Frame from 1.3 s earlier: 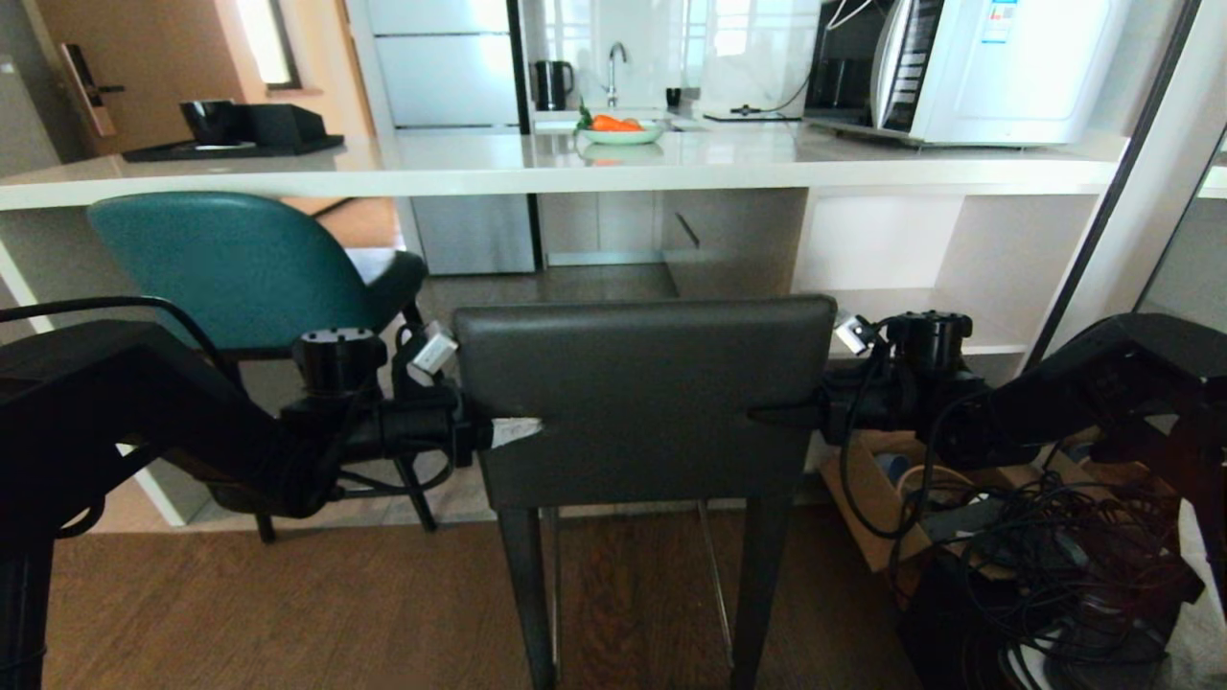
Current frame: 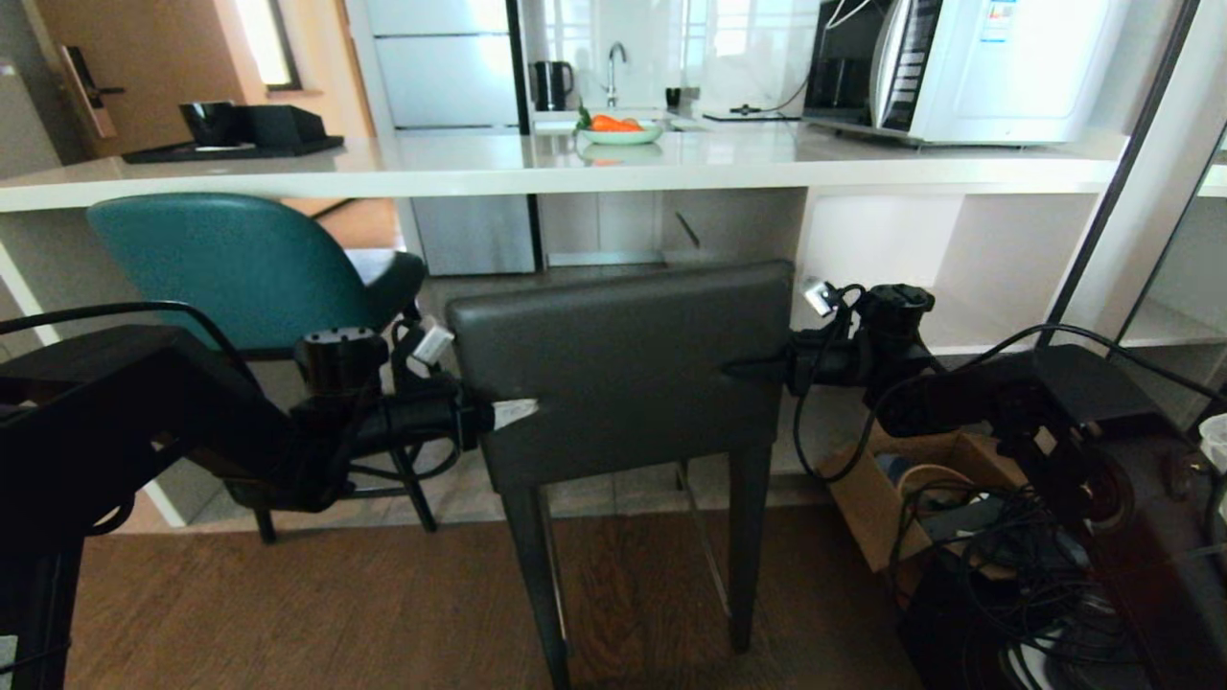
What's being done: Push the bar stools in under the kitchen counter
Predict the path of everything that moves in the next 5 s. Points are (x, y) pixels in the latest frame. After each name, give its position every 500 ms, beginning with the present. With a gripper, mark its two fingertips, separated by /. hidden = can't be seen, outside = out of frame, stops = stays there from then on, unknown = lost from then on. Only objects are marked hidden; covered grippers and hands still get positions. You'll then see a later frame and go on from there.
dark gray bar stool: (623, 452) (631, 452) (638, 451) (646, 450) (652, 445) (654, 443) (650, 441) (646, 439) (646, 439) (647, 441) (661, 448)
robot's left gripper: (539, 405)/(556, 425) (544, 404)/(561, 423) (533, 348)/(554, 363) (526, 354)/(547, 370) (541, 343)/(565, 361) (540, 346)/(563, 363) (540, 346)/(564, 364) (540, 345)/(564, 363) (542, 349)/(565, 367) (544, 347)/(567, 362) (541, 341)/(561, 353)
robot's right gripper: (723, 340)/(722, 339) (747, 349)/(747, 349) (744, 351)/(744, 350) (737, 345)/(737, 345) (738, 344)/(738, 343) (736, 344)/(736, 344) (734, 341)/(733, 341) (727, 342)/(726, 341) (727, 342)/(727, 342) (732, 334)/(731, 334) (764, 316)/(764, 315)

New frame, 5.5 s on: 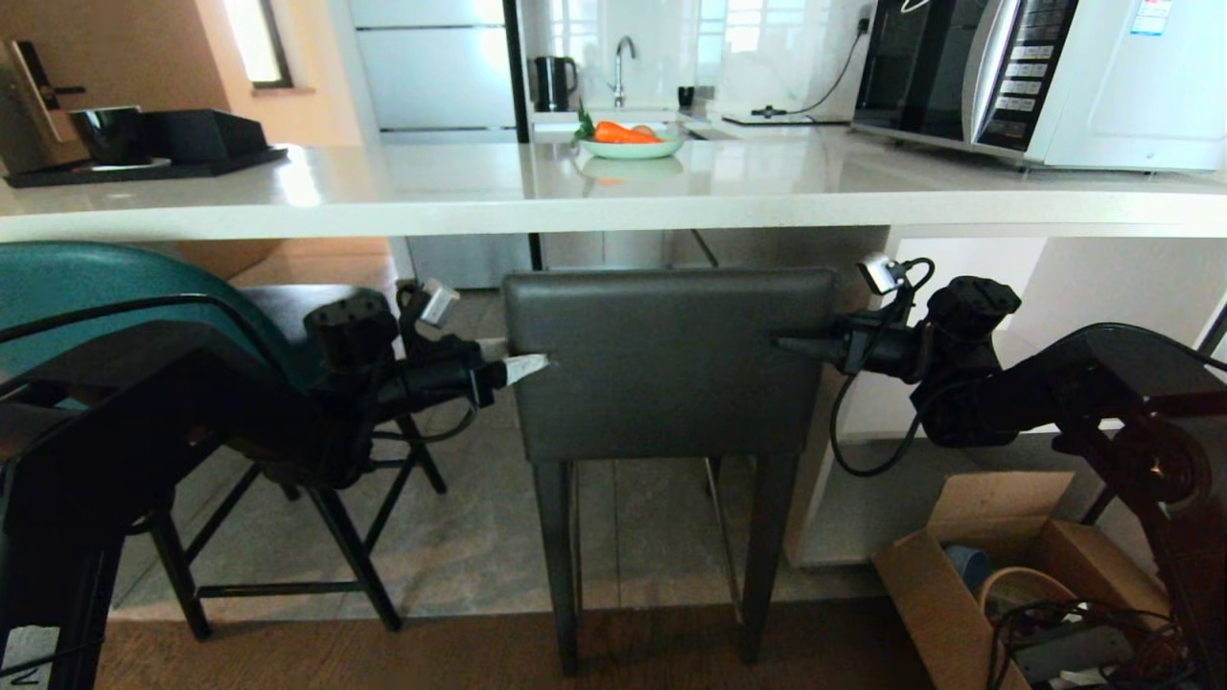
robot's left gripper: (518, 327)/(541, 342) (511, 330)/(541, 351) (472, 332)/(492, 357) (474, 364)/(494, 388) (464, 389)/(484, 415) (472, 384)/(514, 398) (489, 355)/(541, 361) (532, 350)/(534, 351) (536, 352)/(538, 352) (512, 343)/(514, 343) (463, 337)/(465, 337)
robot's right gripper: (774, 317)/(773, 316) (773, 318)/(772, 318) (800, 328)/(799, 328) (829, 360)/(829, 359) (858, 351)/(858, 351) (884, 356)/(885, 356) (902, 372)/(904, 373) (877, 364)/(879, 364) (842, 349)/(844, 349) (820, 347)/(822, 348) (809, 355)/(811, 356)

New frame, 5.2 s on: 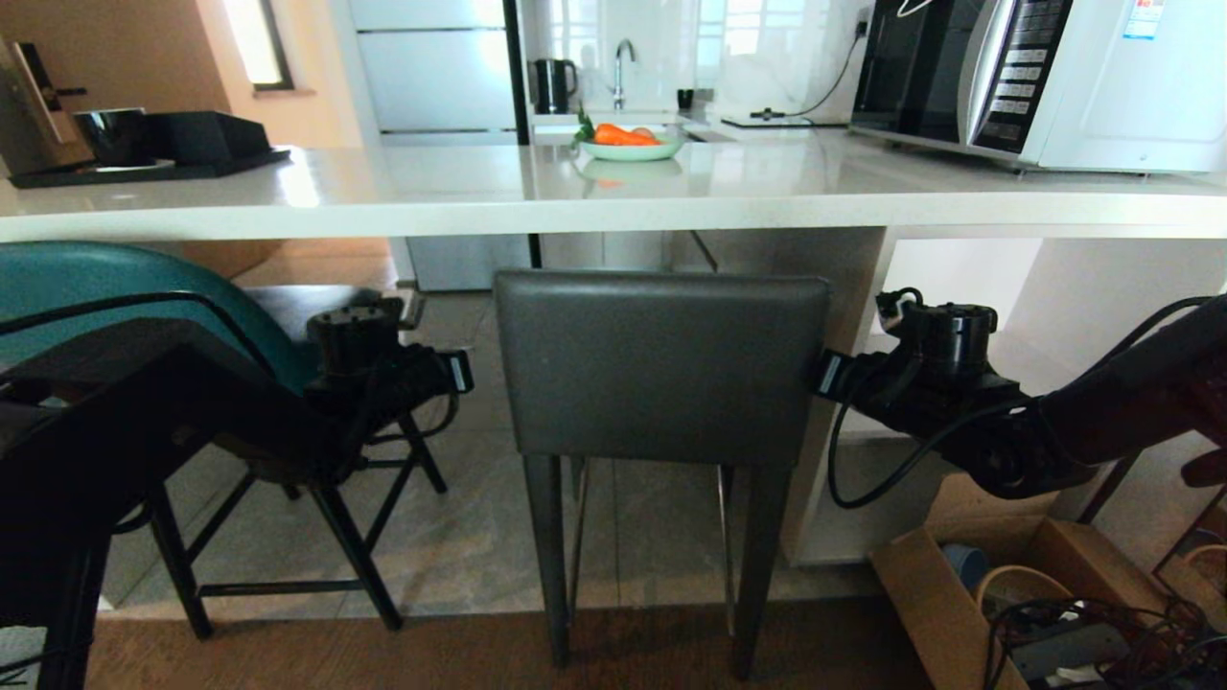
dark gray bar stool: (658, 450) (660, 450) (671, 445) (646, 442) (624, 439) (620, 439) (615, 439) (612, 445) stops
robot's left gripper: (468, 339)/(470, 339) (504, 330)/(506, 330) (537, 327)/(539, 327) (519, 320)/(521, 320) (495, 309)/(497, 309) (491, 308)/(493, 308) (488, 309)/(490, 309) (454, 336)/(455, 336) (445, 325)/(447, 324) (427, 391)/(429, 390) (461, 352)/(464, 351)
robot's right gripper: (808, 357)/(810, 358) (808, 358)/(810, 359) (794, 349)/(796, 349) (765, 347)/(767, 348) (738, 347)/(740, 348) (730, 340)/(732, 340) (729, 345)/(731, 345) (763, 347)/(765, 347) (772, 333)/(775, 333) (779, 315)/(781, 316) (775, 323)/(777, 323)

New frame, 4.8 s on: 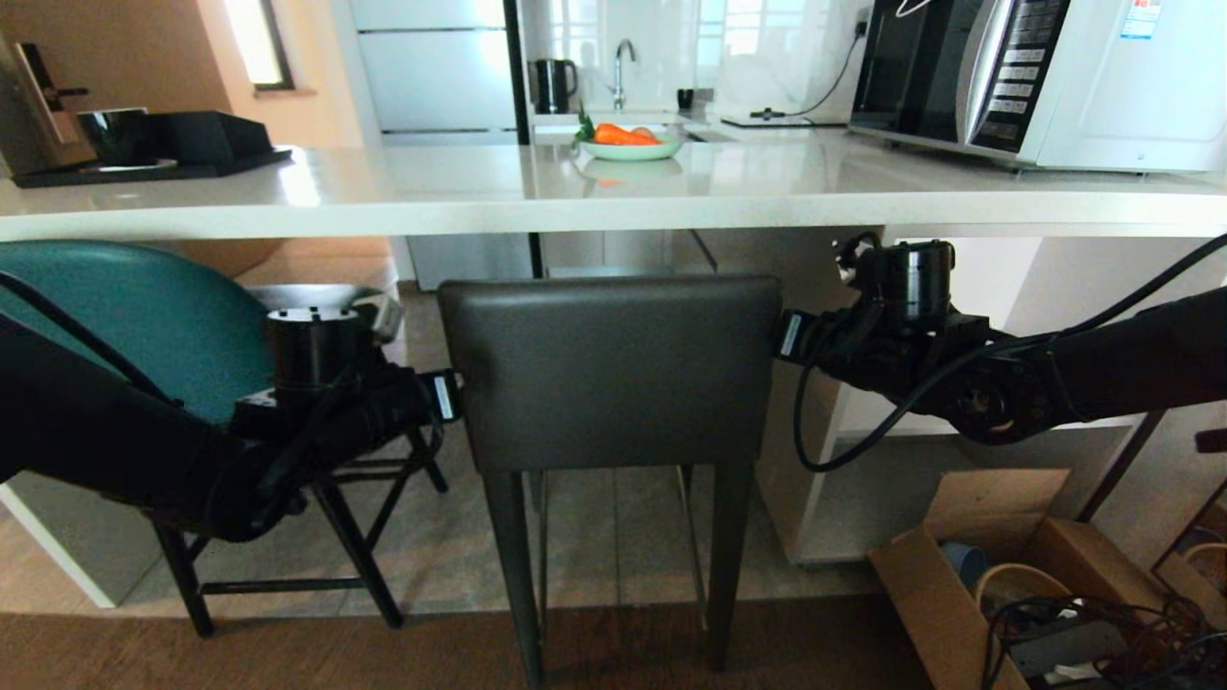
dark gray bar stool: (610, 456) (602, 442) (602, 441) stops
robot's left gripper: (456, 367)/(459, 367) (463, 354)/(465, 353) (467, 351)/(469, 351) (463, 349)/(465, 348) (460, 343)/(462, 343) (454, 333)/(457, 333) (434, 326)/(437, 326) (306, 328)/(309, 327) outside outside outside
robot's right gripper: (776, 322)/(779, 323) (774, 326)/(776, 326) (757, 322)/(759, 323) (746, 320)/(748, 321) (738, 319)/(740, 319) (737, 316)/(738, 317) (750, 329)/(752, 329) (847, 348)/(850, 349) (1180, 375)/(1184, 375) outside outside

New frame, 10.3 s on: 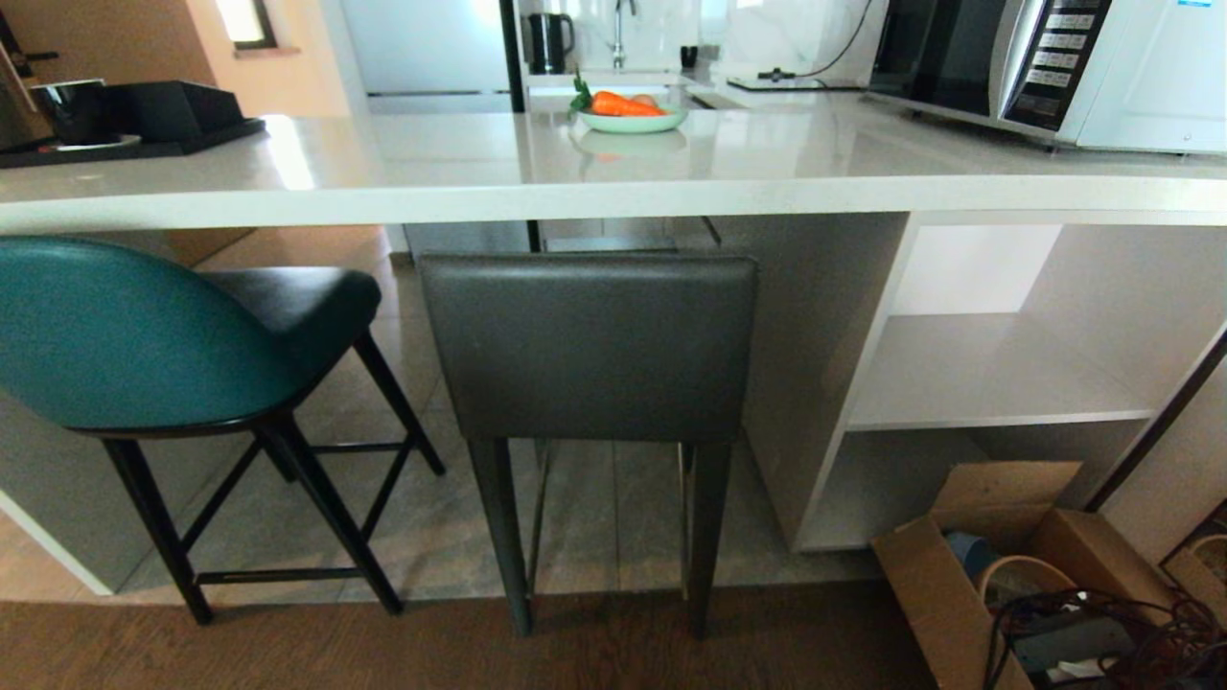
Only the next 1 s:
dark gray bar stool: (594, 424) (595, 460) (596, 497)

